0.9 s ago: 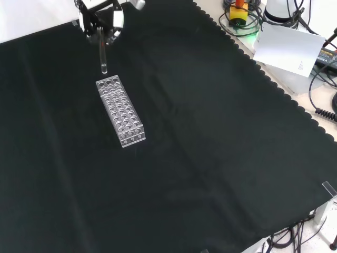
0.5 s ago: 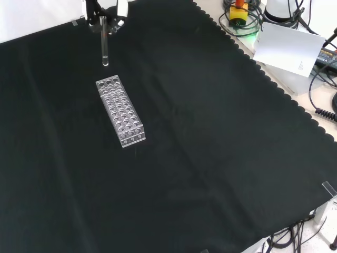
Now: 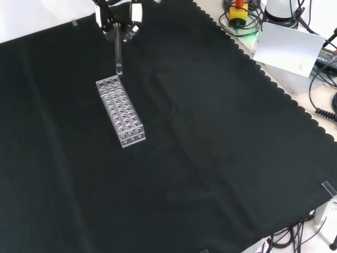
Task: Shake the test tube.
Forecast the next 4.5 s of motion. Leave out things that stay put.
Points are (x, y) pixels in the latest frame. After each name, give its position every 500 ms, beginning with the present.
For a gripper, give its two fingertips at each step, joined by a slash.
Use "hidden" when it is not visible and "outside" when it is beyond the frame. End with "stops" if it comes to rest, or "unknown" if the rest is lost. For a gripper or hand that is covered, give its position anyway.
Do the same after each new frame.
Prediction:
clear glass test tube: (118, 49) (129, 60) (122, 48) (108, 25) (102, 21) (108, 34) (120, 56) (117, 56) (105, 42) (95, 31)
black and white robot gripper: (113, 37)/(123, 37) (124, 47)/(134, 47) (116, 36)/(126, 36) (103, 16)/(112, 16) (97, 12)/(106, 12) (103, 24)/(112, 24) (114, 45)/(125, 45) (112, 45)/(122, 45) (99, 33)/(109, 33) (90, 22)/(98, 22)

